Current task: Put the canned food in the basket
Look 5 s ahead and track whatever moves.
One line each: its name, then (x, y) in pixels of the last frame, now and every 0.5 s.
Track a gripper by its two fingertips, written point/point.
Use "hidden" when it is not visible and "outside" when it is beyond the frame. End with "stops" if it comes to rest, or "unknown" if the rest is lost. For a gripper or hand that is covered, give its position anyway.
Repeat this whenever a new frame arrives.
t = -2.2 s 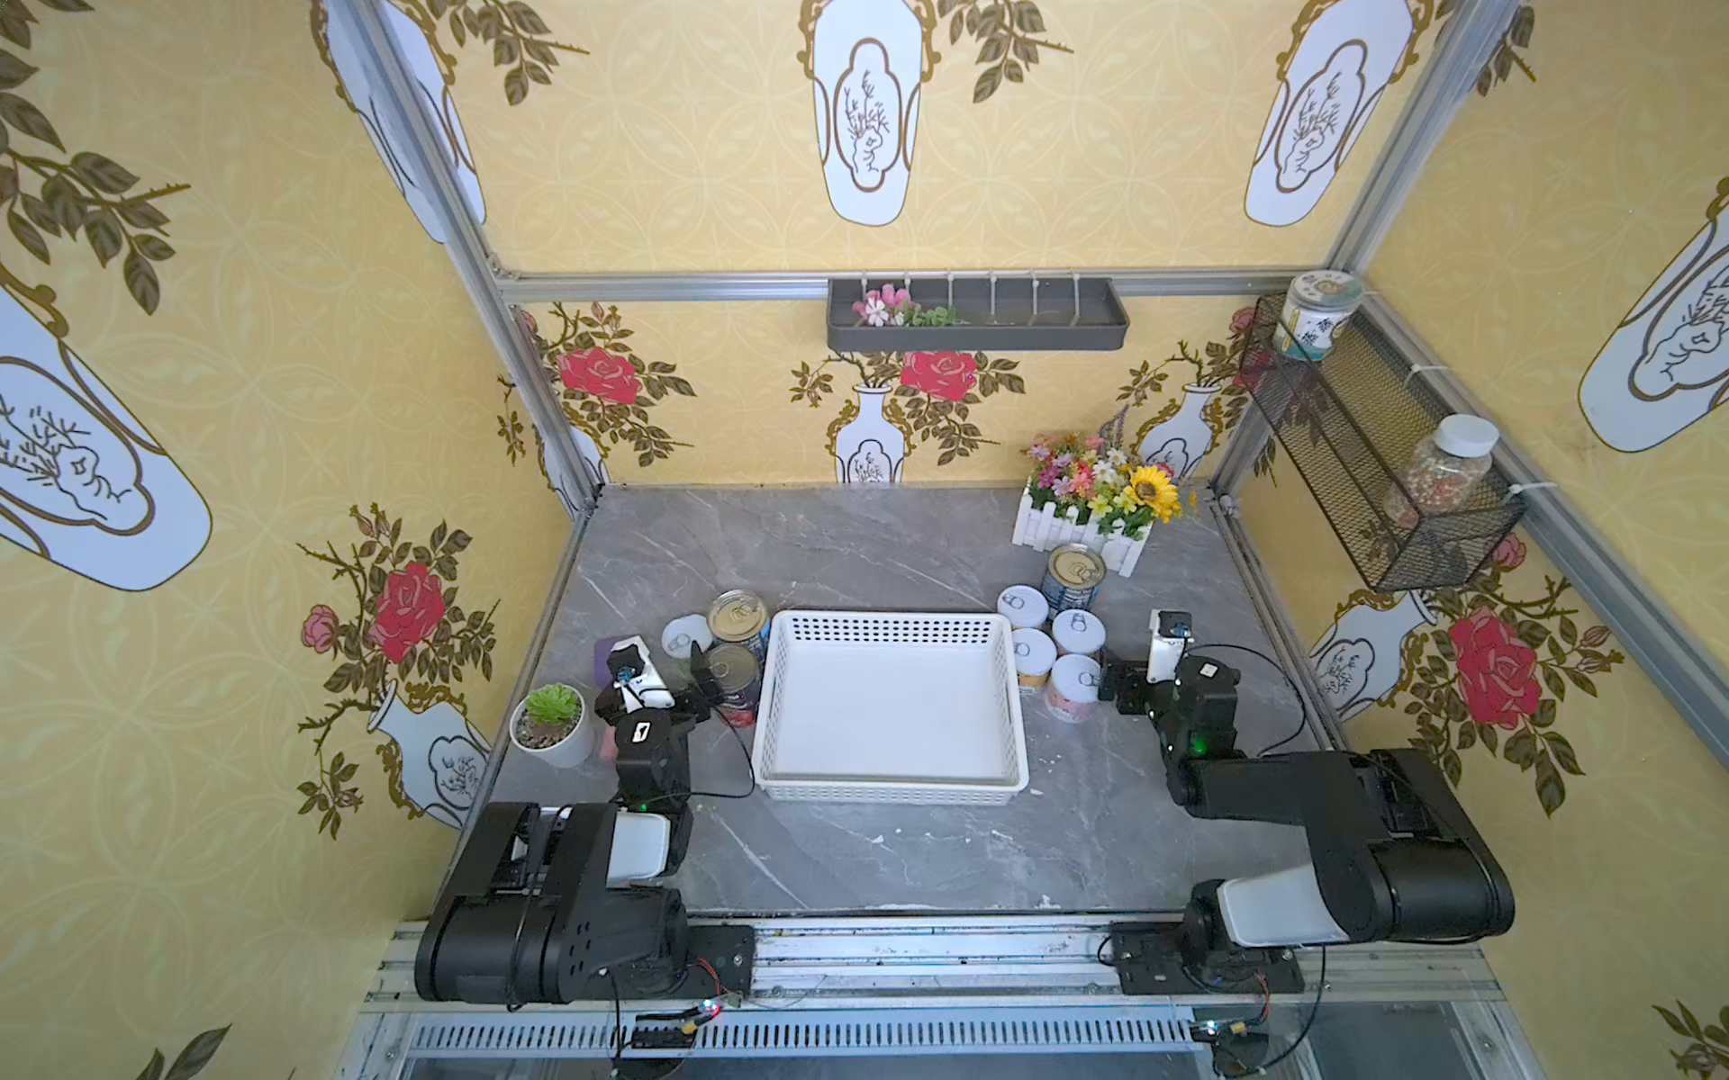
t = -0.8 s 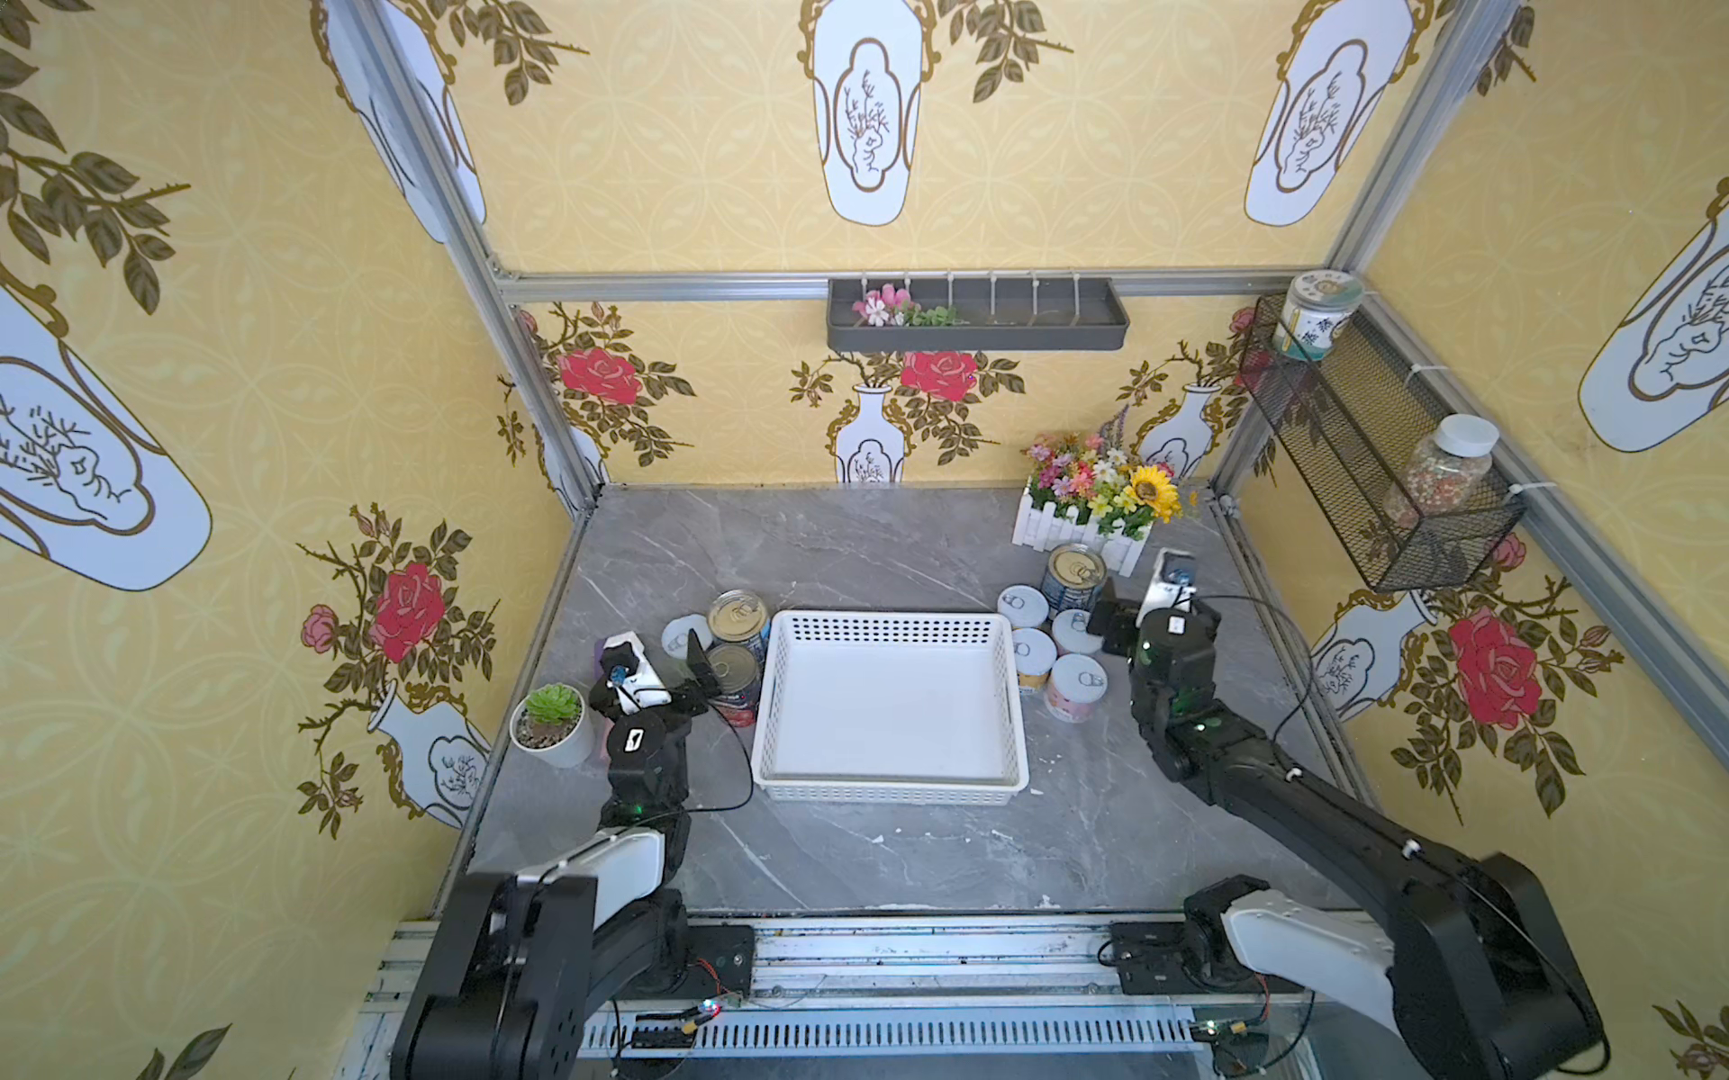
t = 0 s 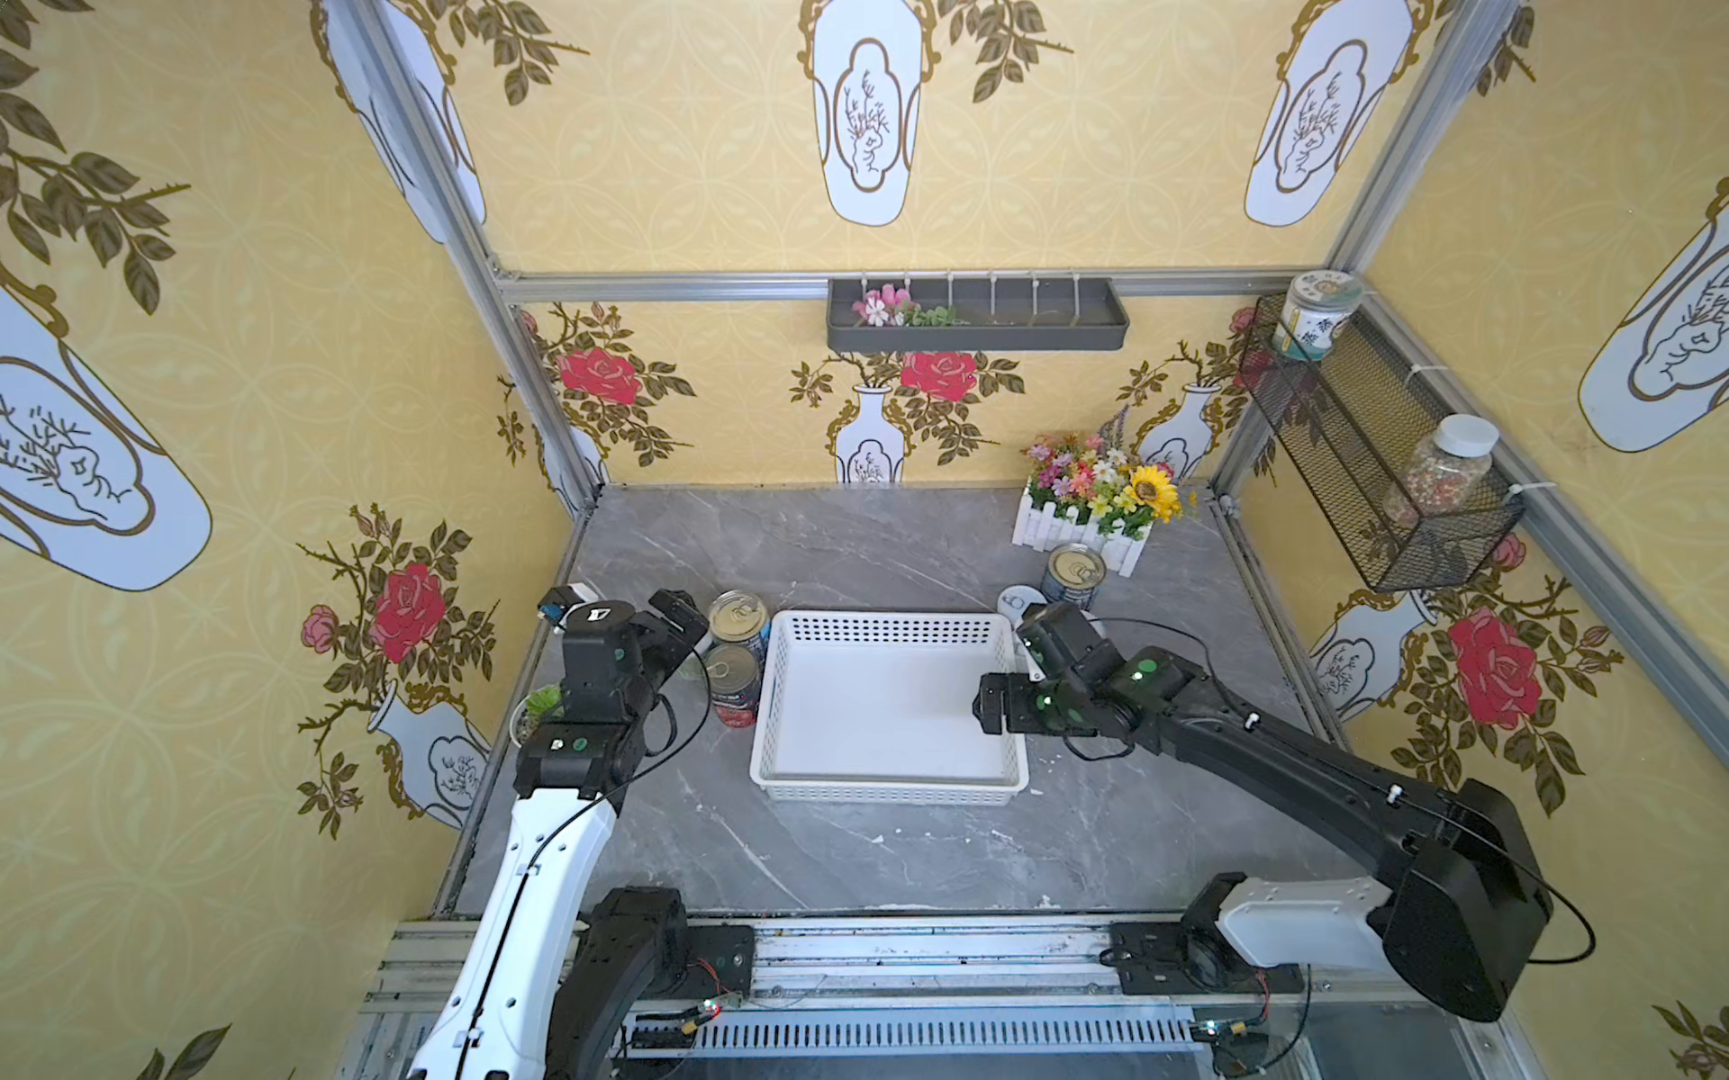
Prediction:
white plastic basket: (889, 705) (886, 705) (897, 733) (914, 764) (913, 763) (910, 761) (910, 761) (902, 763) stops
robot's left gripper: (639, 651)/(686, 596) (627, 683)/(672, 628) (631, 681)/(673, 630) (629, 684)/(672, 633) (628, 688)/(674, 633) (629, 688)/(675, 634) (633, 690)/(677, 635) (696, 659)/(752, 623) (718, 682)/(775, 652) (724, 685)/(782, 656) (733, 692)/(793, 664)
robot's right gripper: (976, 708)/(1041, 711) (990, 746)/(1021, 745) (1017, 757)/(1029, 756) (1041, 798)/(1053, 797) (1030, 803)/(1043, 805) (1007, 741)/(1076, 742) (1071, 685)/(1140, 709) (1034, 683)/(1099, 702) stops

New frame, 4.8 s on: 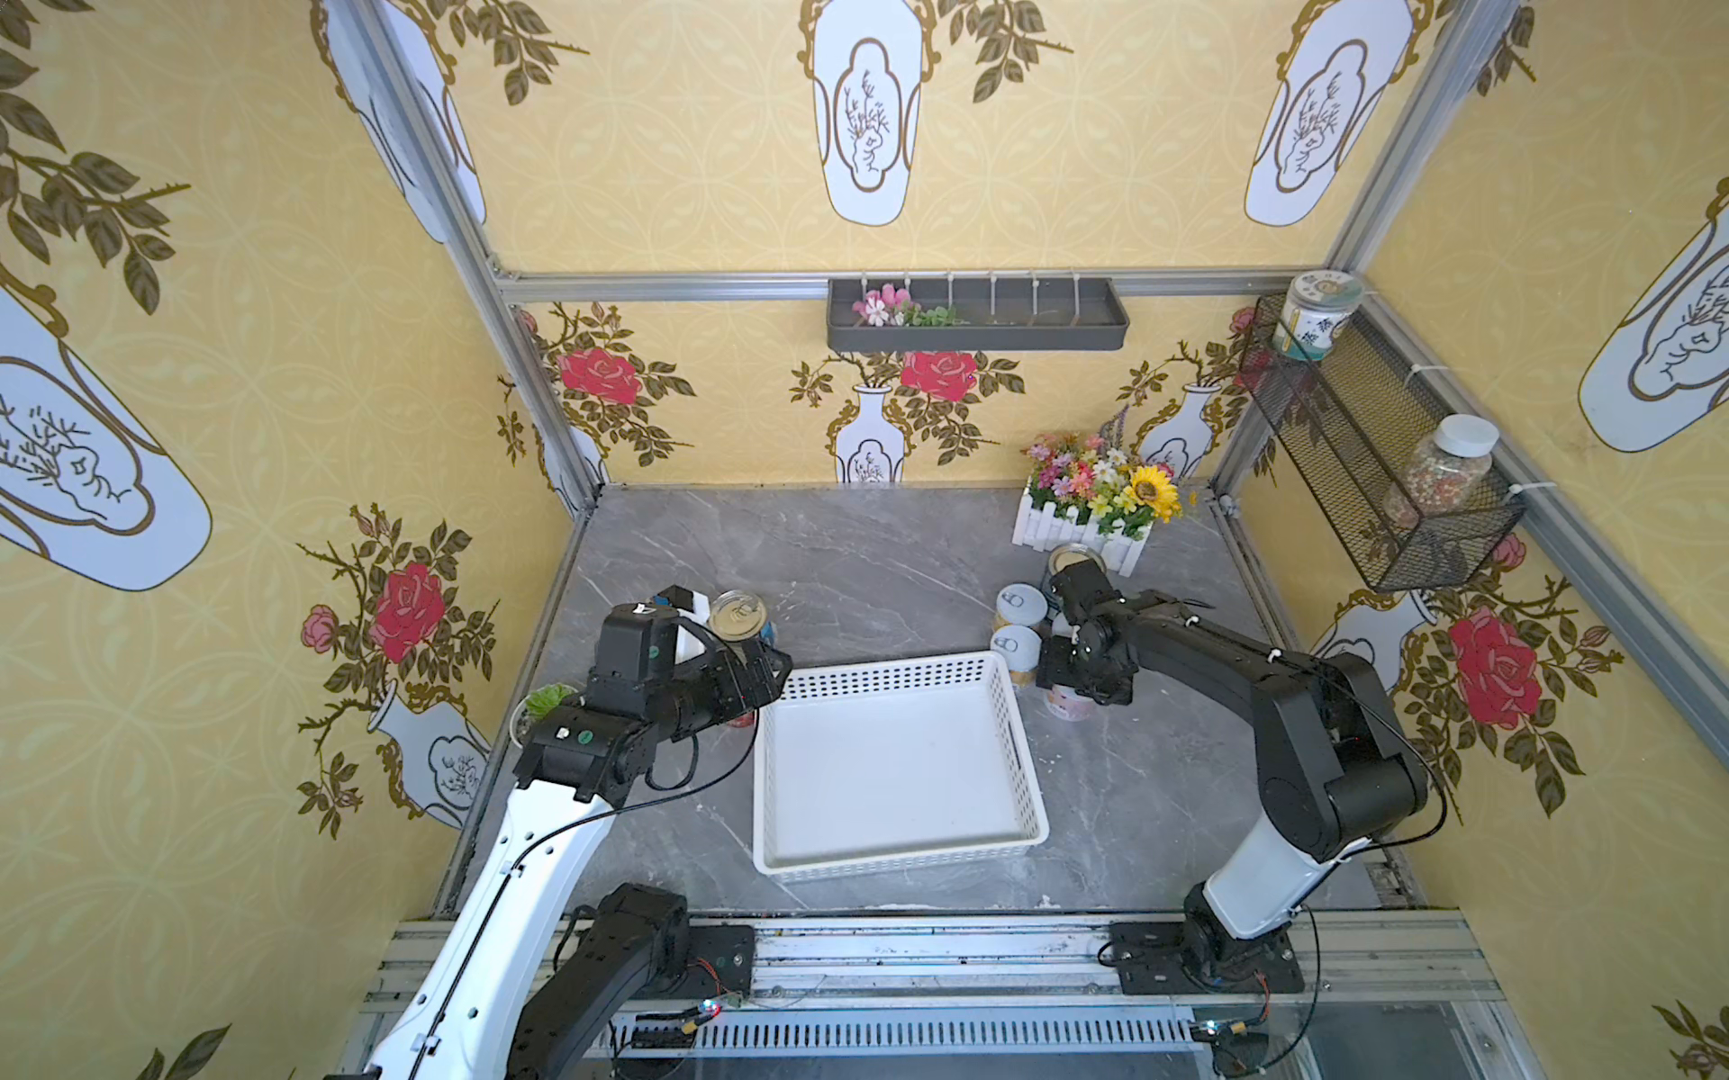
small pink can: (1070, 688) (1081, 672) hidden (968, 706) stops
robot's left gripper: (731, 689)/(791, 662) (729, 690)/(790, 662) (725, 693)/(786, 663) (722, 693)/(784, 663) (721, 692)/(783, 662) (717, 691)/(778, 659) (712, 691)/(772, 657) (707, 692)/(767, 656) (692, 689)/(754, 651) (693, 682)/(757, 649) (701, 693)/(763, 663)
robot's right gripper: (1047, 680)/(1099, 691) (1057, 660)/(1111, 671) (963, 686)/(1021, 678) (923, 705)/(978, 694) (934, 704)/(986, 697) (926, 694)/(988, 687) (924, 677)/(993, 670) (1016, 654)/(1087, 663) (1065, 649)/(1133, 671) stops

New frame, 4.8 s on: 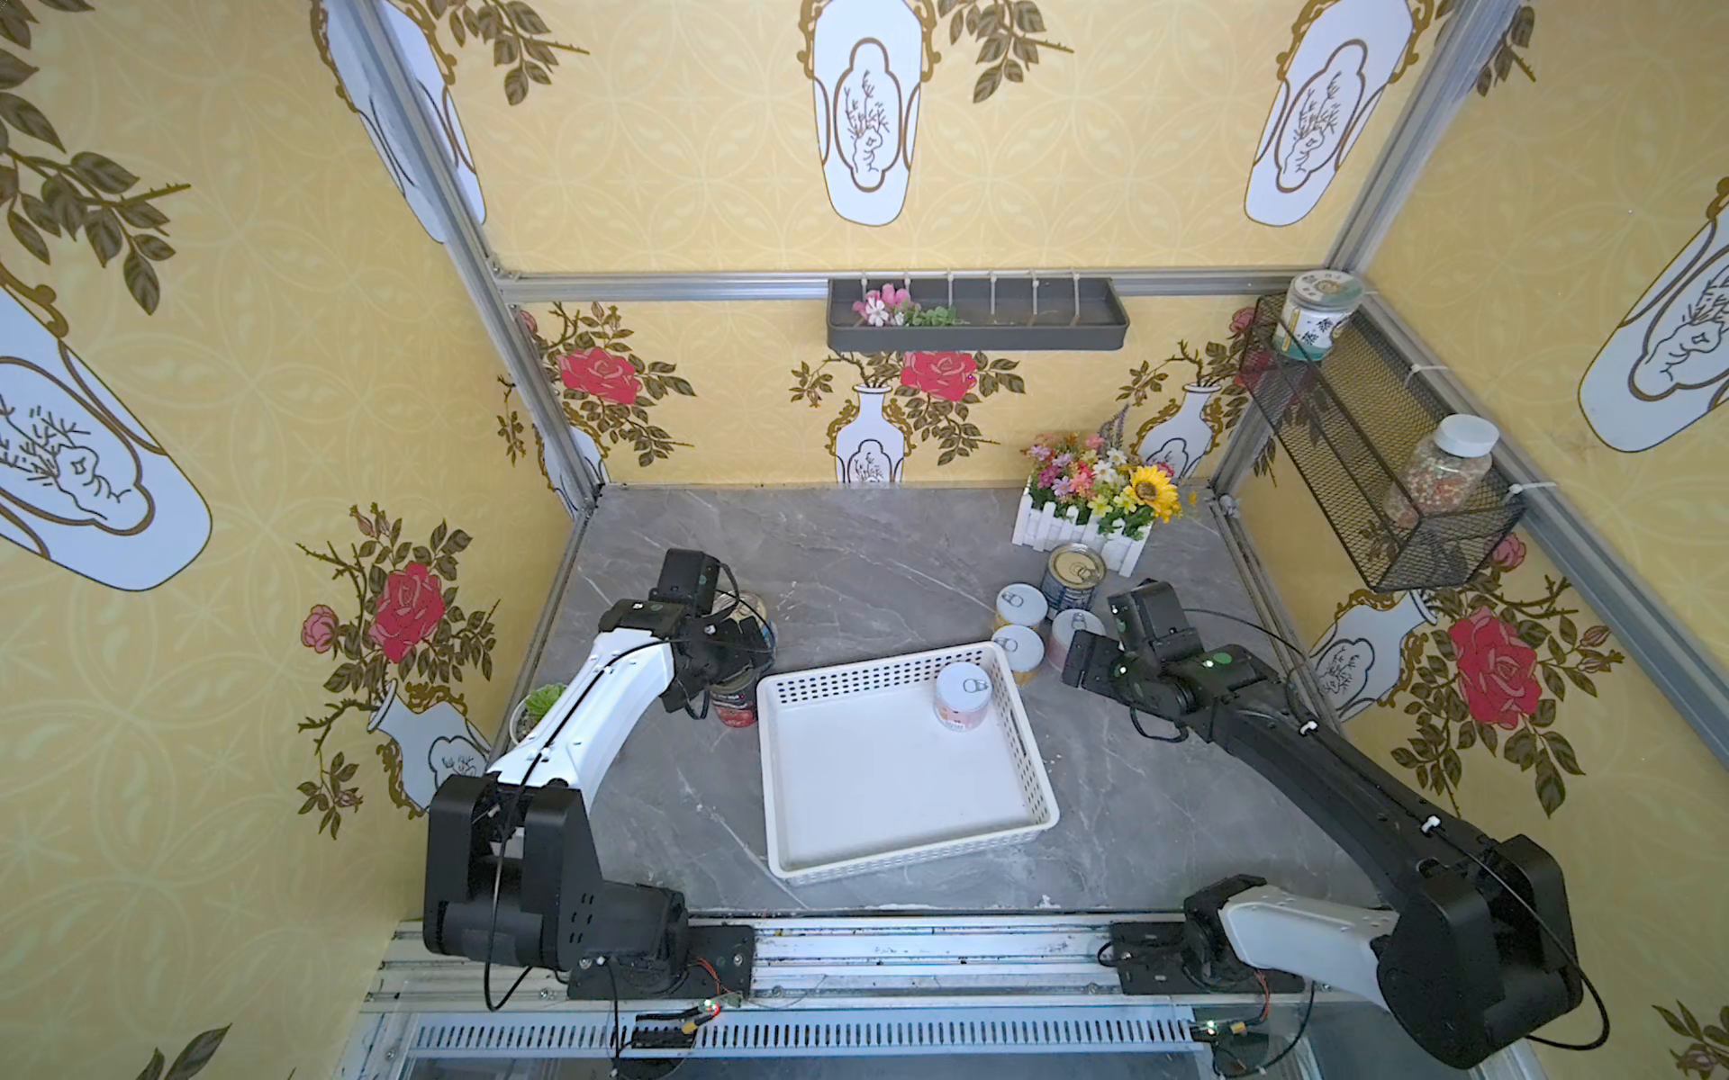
red and dark can: (732, 683) (730, 685) (730, 679) (732, 653) (808, 663) (874, 686) (895, 696) stops
robot's left gripper: (698, 689)/(761, 657) (701, 693)/(757, 667) (695, 694)/(749, 672) (692, 648)/(751, 625) (768, 657)/(831, 641) (848, 679)/(909, 671) (868, 687)/(927, 681) (880, 689)/(937, 684) (883, 683)/(938, 682) (874, 676)/(944, 675) (847, 658)/(924, 653)

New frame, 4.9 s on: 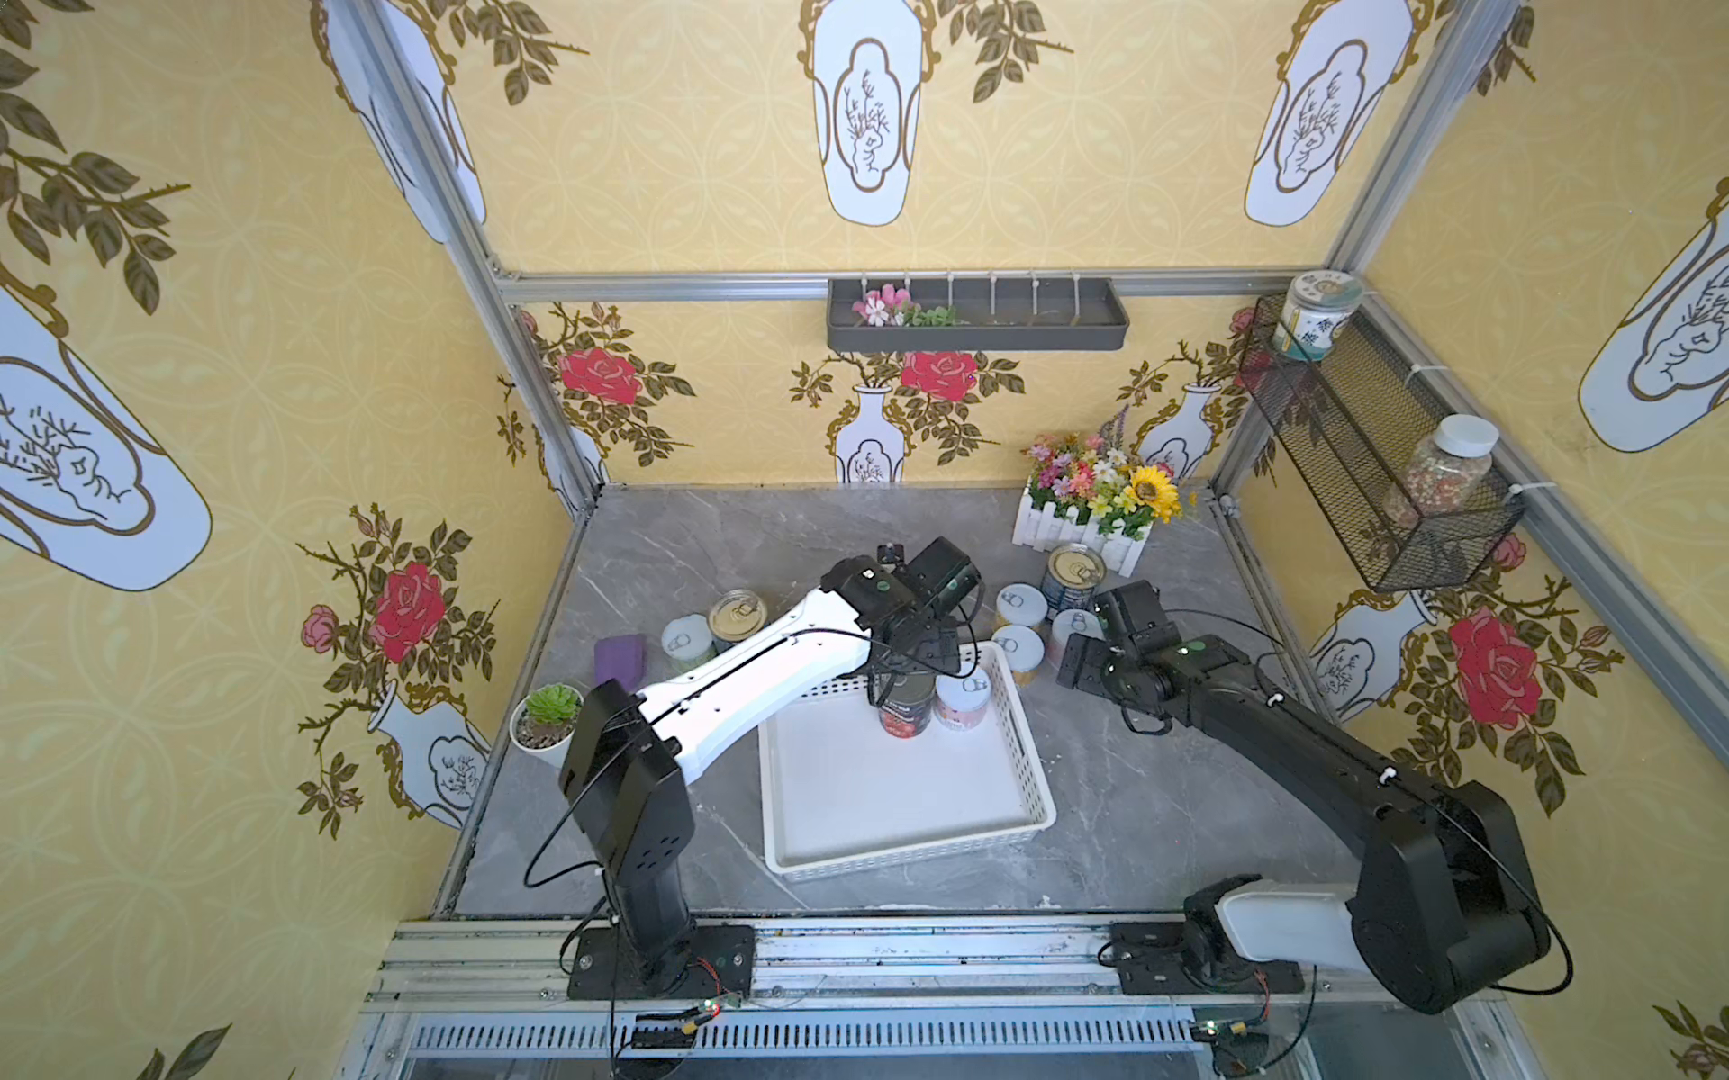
robot's left gripper: (861, 659)/(936, 655) (787, 661)/(865, 653) (763, 678)/(840, 666) (727, 674)/(804, 662) stops
robot's right gripper: (1069, 665)/(1135, 687) (1059, 640)/(1124, 663) (1049, 641)/(1112, 660) (1048, 635)/(1108, 650) (1051, 634)/(1105, 647) (1056, 630)/(1110, 643) (1055, 638)/(1121, 653) (1067, 637)/(1125, 652) (1069, 636)/(1120, 649) (1052, 627)/(1106, 635) (1007, 639)/(1066, 637)

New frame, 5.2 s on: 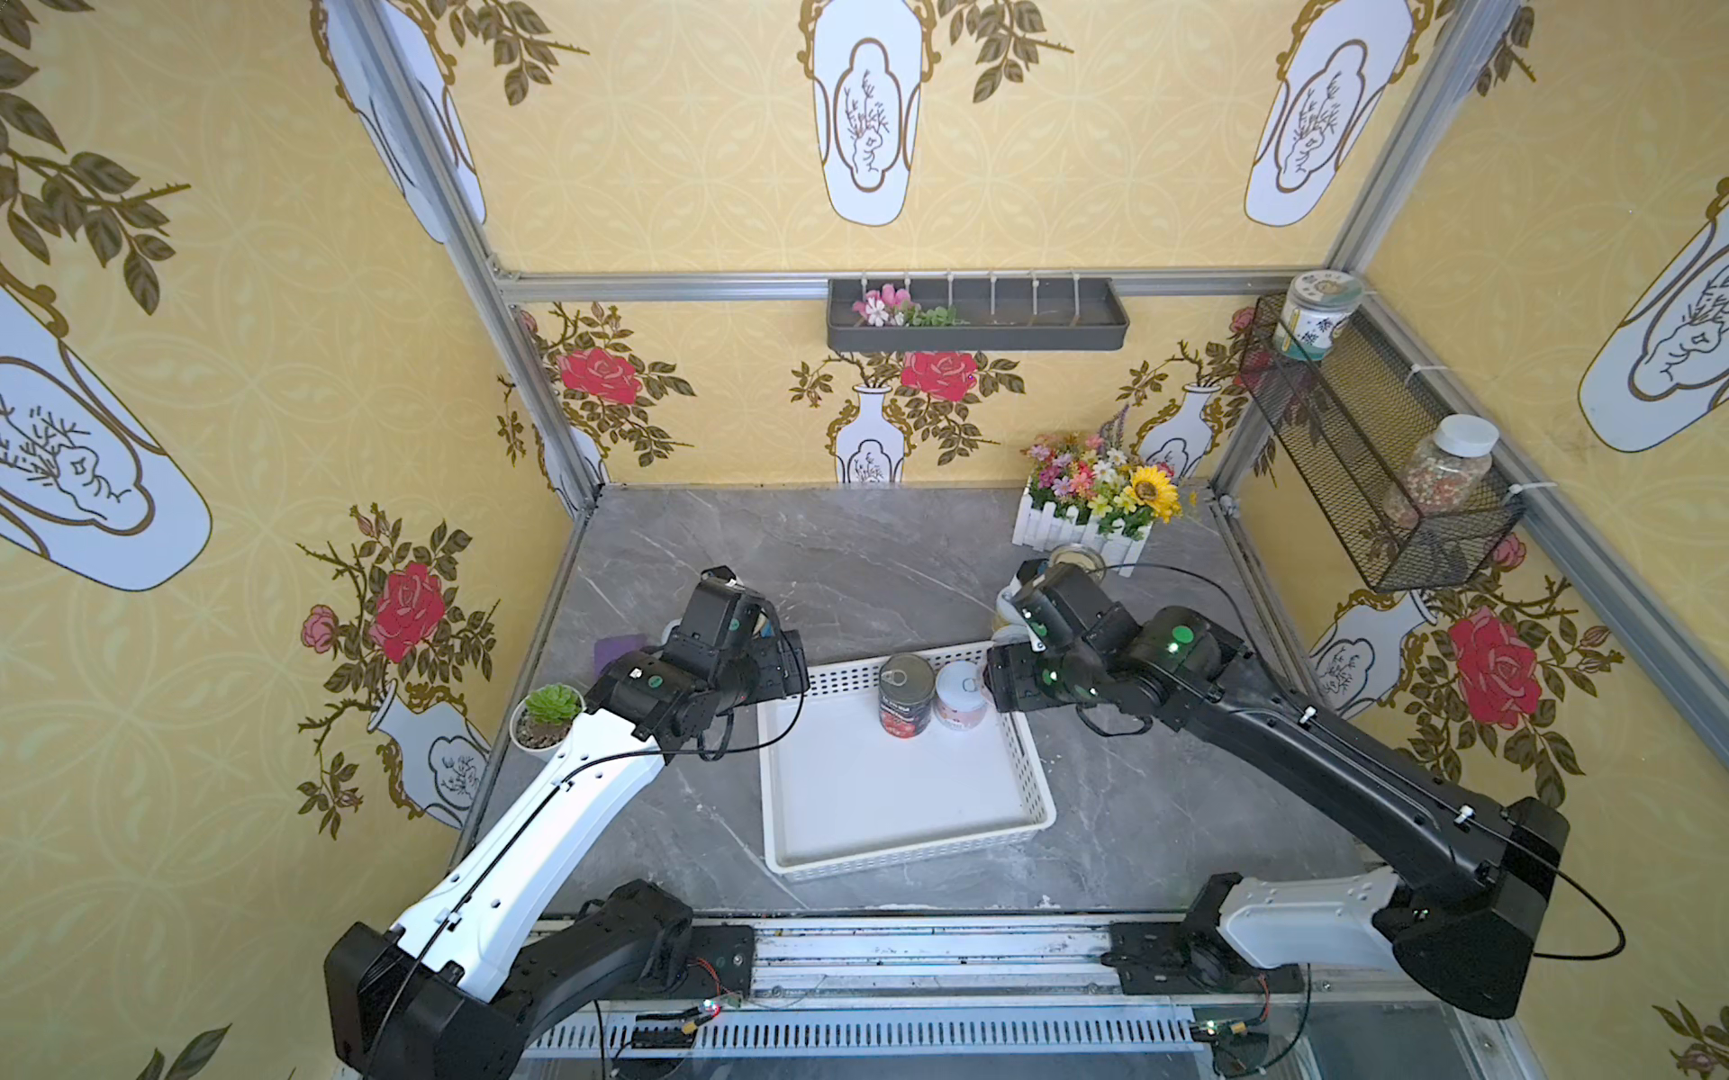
robot's left gripper: (728, 673)/(801, 657) (725, 674)/(798, 656) (724, 673)/(798, 656) (724, 673)/(798, 656) (724, 674)/(798, 656) (725, 674)/(798, 656) (721, 673)/(795, 656) (698, 656)/(771, 631) (708, 595)/(776, 571) (701, 621)/(766, 600) (707, 636)/(769, 617)
robot's right gripper: (987, 678)/(1046, 668) (968, 746)/(1026, 727) (947, 755)/(1002, 736) (953, 751)/(1006, 734) (947, 742)/(1009, 725) (934, 713)/(1001, 696) (975, 654)/(1051, 647) (1084, 613)/(1156, 633) stops

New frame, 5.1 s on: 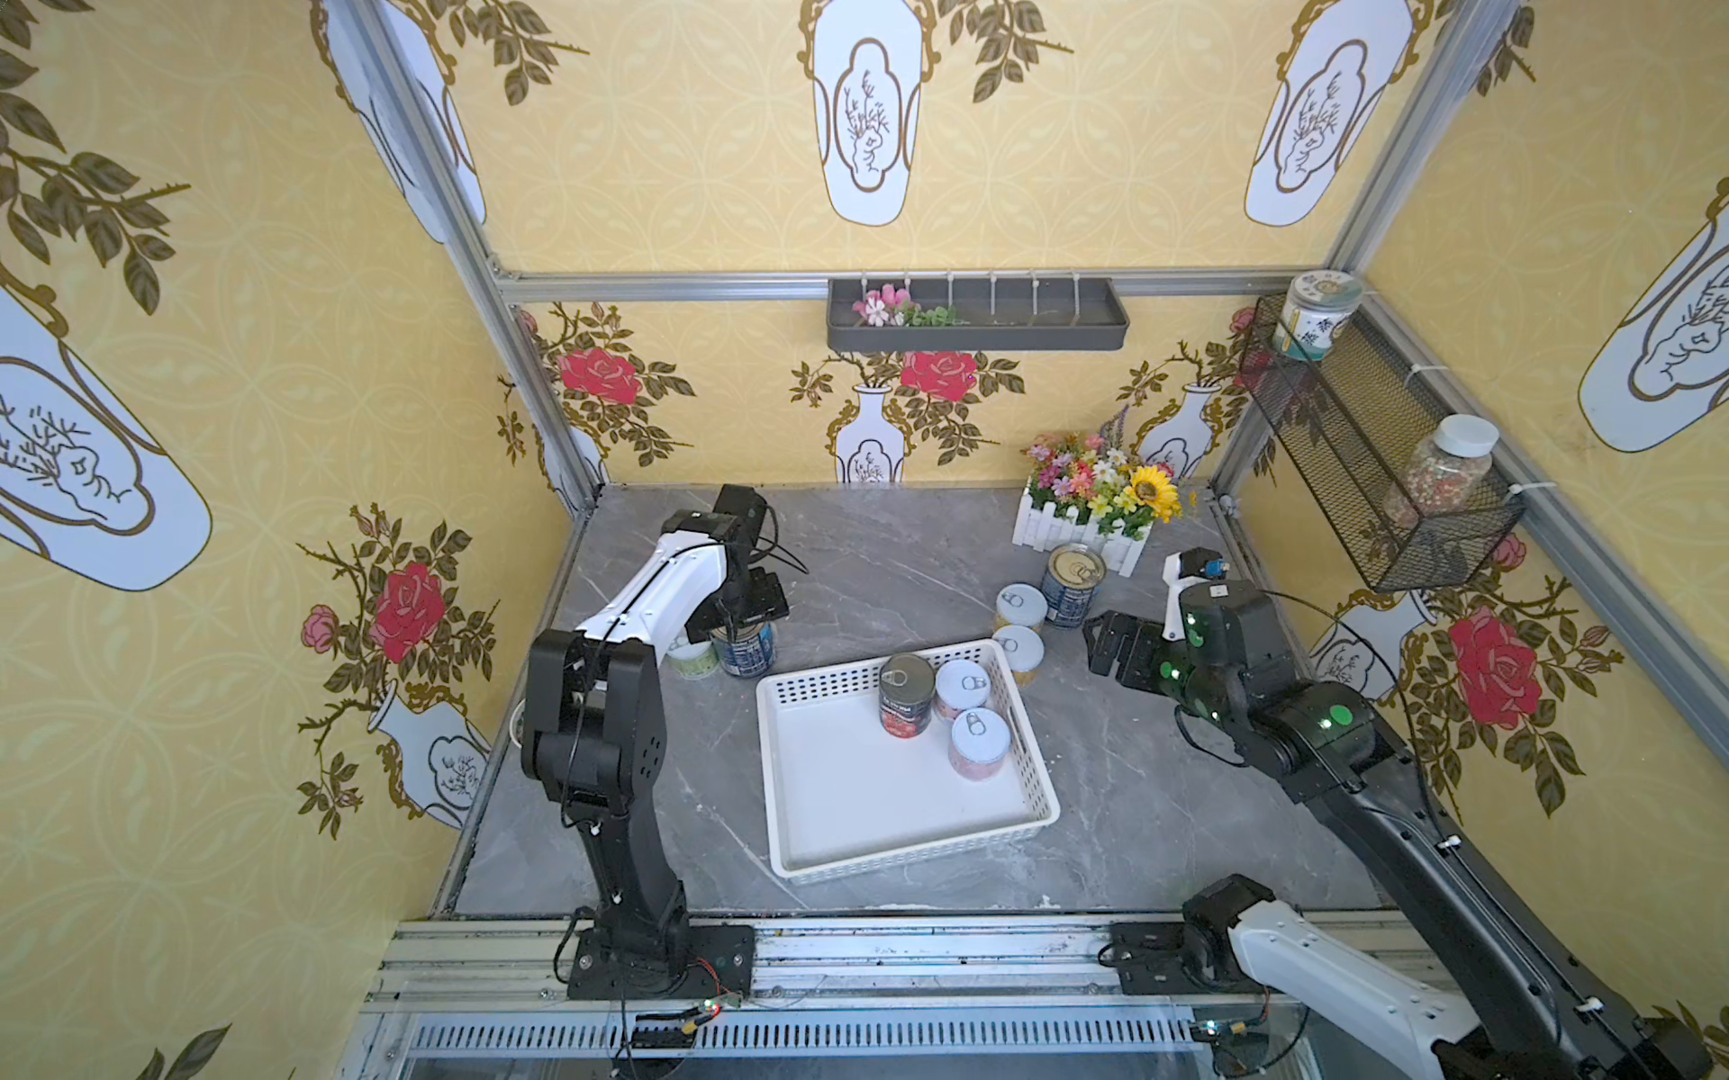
blue can with gold lid: (743, 634) (743, 618) (769, 613) (802, 637) (821, 683) (833, 696) stops
robot's left gripper: (709, 636)/(768, 617) (703, 626)/(762, 607) (705, 602)/(772, 582) (761, 634)/(832, 616) (779, 675)/(848, 662) (789, 691)/(855, 679) (803, 692)/(867, 682) (806, 694)/(869, 686) (808, 683)/(879, 672) (802, 645)/(876, 630) (709, 675)/(785, 653)
robot's right gripper: (1086, 626)/(1157, 643) (1080, 628)/(1150, 644) (1075, 632)/(1145, 648) (1073, 634)/(1142, 649) (1070, 635)/(1140, 650) (1069, 636)/(1138, 651) (1067, 637)/(1136, 652) (1065, 638)/(1134, 653) (1064, 638)/(1133, 653) (1063, 639)/(1131, 653) (1038, 648)/(1105, 661)

